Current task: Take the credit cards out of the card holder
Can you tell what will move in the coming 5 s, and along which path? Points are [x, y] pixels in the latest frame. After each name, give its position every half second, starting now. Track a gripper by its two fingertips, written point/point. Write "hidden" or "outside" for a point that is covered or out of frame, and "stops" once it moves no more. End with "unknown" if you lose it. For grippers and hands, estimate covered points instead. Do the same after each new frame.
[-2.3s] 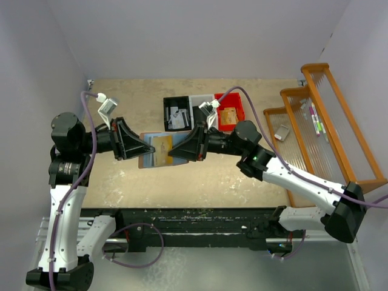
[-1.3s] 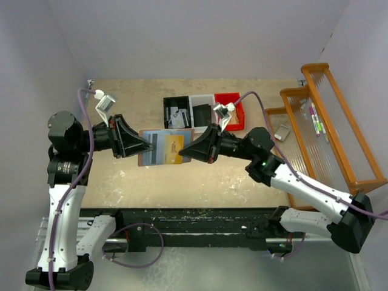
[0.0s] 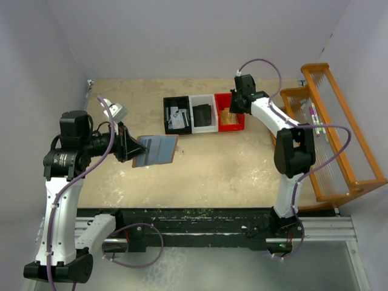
brown card holder with blue sleeves: [155, 150] [157, 154] [159, 157] [161, 158] [162, 161] [164, 168] [166, 171] [165, 173] [165, 170] [160, 156] [160, 157]
robot's left gripper: [148, 148]/[149, 149] [148, 151]/[150, 153] [150, 154]/[151, 155] [153, 155]/[153, 156] [153, 156]/[153, 158] [153, 159]/[152, 164] [153, 162]/[152, 164] [153, 163]/[152, 166] [152, 162]/[152, 163] [147, 149]/[147, 150] [150, 151]/[150, 152]
robot's right gripper: [232, 111]/[232, 111] [226, 113]/[230, 113] [203, 98]/[221, 97] [164, 156]/[169, 143] [161, 153]/[162, 151] [166, 158]/[166, 156] [168, 164]/[168, 162] [168, 165]/[168, 164] [169, 165]/[168, 164] [170, 165]/[170, 149] [172, 159]/[175, 148]

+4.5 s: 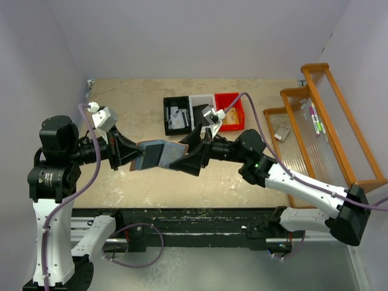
robot's left gripper: [147, 149]/[147, 149] [151, 152]/[151, 152] [156, 153]/[156, 160] [156, 158]/[156, 159] [156, 154]/[156, 156] [156, 149]/[156, 150] stops
robot's right gripper: [170, 164]/[170, 149] [173, 159]/[175, 149] [172, 160]/[172, 159] [171, 157]/[171, 155] [193, 131]/[199, 126] [176, 139]/[179, 134] [166, 150]/[167, 147] [162, 152]/[163, 149] [160, 151]/[160, 151] [164, 158]/[164, 158] [167, 158]/[167, 156]

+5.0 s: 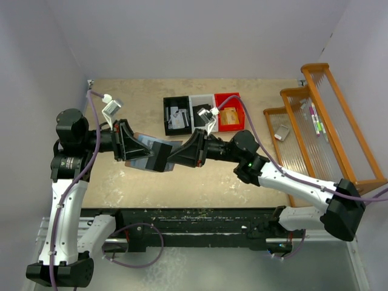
brown card holder with blue sleeves: [154, 153] [154, 152] [154, 149] [147, 144] [145, 146] [147, 150] [150, 151] [151, 148] [152, 150] [152, 157] [155, 160]
black credit card: [159, 156] [159, 155] [172, 144] [192, 133] [204, 114] [204, 112] [203, 115] [202, 115] [202, 115] [202, 115] hidden
silver credit card: [170, 158] [170, 157] [167, 153] [159, 147] [157, 149] [160, 153] [164, 154] [164, 152] [166, 154] [167, 162] [169, 165]
robot's left gripper: [155, 151]/[155, 152] [155, 148]/[155, 149] [155, 146]/[155, 146] [150, 142]/[151, 143] [145, 143]/[146, 144] [148, 147]/[149, 148] [150, 148]/[151, 149] [151, 144]/[152, 145] [152, 147]/[153, 148] [153, 153]/[154, 155] [153, 158]/[154, 159]
robot's right gripper: [168, 158]/[168, 156] [164, 157]/[164, 156] [172, 149]/[172, 149] [193, 140]/[193, 140] [208, 107]/[208, 107] [206, 113]/[206, 113] [202, 112]/[206, 112] [198, 96]/[217, 95] [175, 129]/[189, 117] [167, 156]/[169, 138] [153, 157]/[153, 155]

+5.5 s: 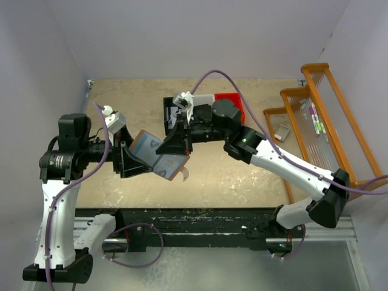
brown card holder with blue sleeves: [158, 155] [164, 153] [165, 153] [169, 148] [173, 140] [178, 131] [174, 130] [165, 136] [161, 143] [163, 144] [165, 137]
silver credit card: [170, 164] [173, 163] [174, 163] [174, 158] [175, 152] [175, 144] [170, 143] [160, 149] [155, 154] [156, 154] [156, 145]
robot's left gripper: [152, 155]/[154, 168] [152, 156]/[153, 157] [154, 154]/[154, 156] [154, 155]/[154, 156] [153, 143]/[157, 158] [154, 139]/[158, 150] [156, 140]/[158, 145] [157, 142]/[157, 142] [156, 146]/[156, 146] [154, 148]/[154, 148] [153, 143]/[158, 152]
robot's right gripper: [156, 150]/[156, 149] [164, 147]/[164, 146] [155, 154]/[157, 141] [155, 153]/[155, 152] [166, 136]/[167, 135] [175, 121]/[176, 120] [175, 118]/[175, 117] [165, 127]/[166, 126] [165, 137]/[166, 127] [167, 142]/[167, 141] [175, 136]/[175, 135]

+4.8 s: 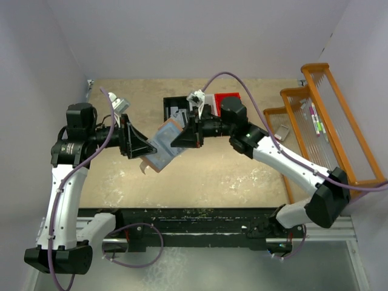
brown card holder with blue sleeves: [164, 144] [168, 134] [172, 129] [168, 135] [167, 135] [162, 137] [163, 140] [165, 143] [166, 144] stops
silver credit card: [158, 154] [158, 140] [161, 133] [157, 139] [156, 139] [154, 140] [154, 143] [156, 145] stops
robot's left gripper: [153, 142]/[157, 149] [154, 144]/[158, 153] [156, 143]/[157, 148] [157, 140]/[158, 146] [157, 144]/[157, 144] [154, 144]/[154, 144] [155, 147]/[155, 147] [157, 150]/[157, 150] [157, 151]/[157, 151] stops
robot's right gripper: [171, 143]/[171, 142] [179, 130]/[179, 130] [182, 130]/[182, 130] [177, 138]/[177, 137] [178, 140]/[179, 139] [191, 122]/[199, 116] [172, 140]/[176, 135] [169, 145]/[170, 141] [162, 152]/[163, 149] [161, 155]/[161, 153] [163, 151]/[163, 151]

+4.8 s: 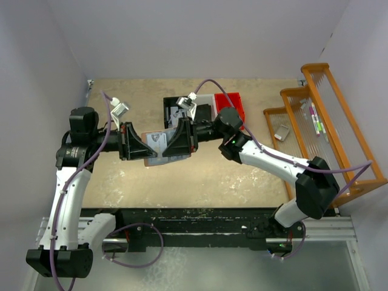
brown card holder with blue sleeves: [166, 147] [167, 144] [165, 140] [164, 138] [165, 137] [166, 135] [166, 135] [166, 136] [163, 142] [160, 153] [156, 164]
silver credit card: [157, 148] [157, 146] [160, 141] [162, 138] [165, 137] [173, 135] [175, 137] [176, 139] [189, 129] [197, 115] [187, 107]
robot's left gripper: [157, 153]/[157, 153] [157, 152]/[157, 152] [157, 152]/[157, 154] [156, 153]/[156, 153] [156, 152]/[156, 152] [156, 149]/[156, 149] [157, 147]/[157, 148] [157, 148]/[157, 149] [154, 147]/[154, 147] [161, 156]/[162, 156] [142, 164]/[143, 165]
robot's right gripper: [163, 153]/[162, 152] [164, 147]/[164, 147] [168, 140]/[168, 140] [169, 139]/[169, 139] [172, 140]/[172, 139] [178, 138]/[178, 138] [181, 140]/[180, 139] [177, 144]/[177, 144] [204, 127]/[204, 127] [198, 115]/[198, 115] [186, 110]/[186, 110]

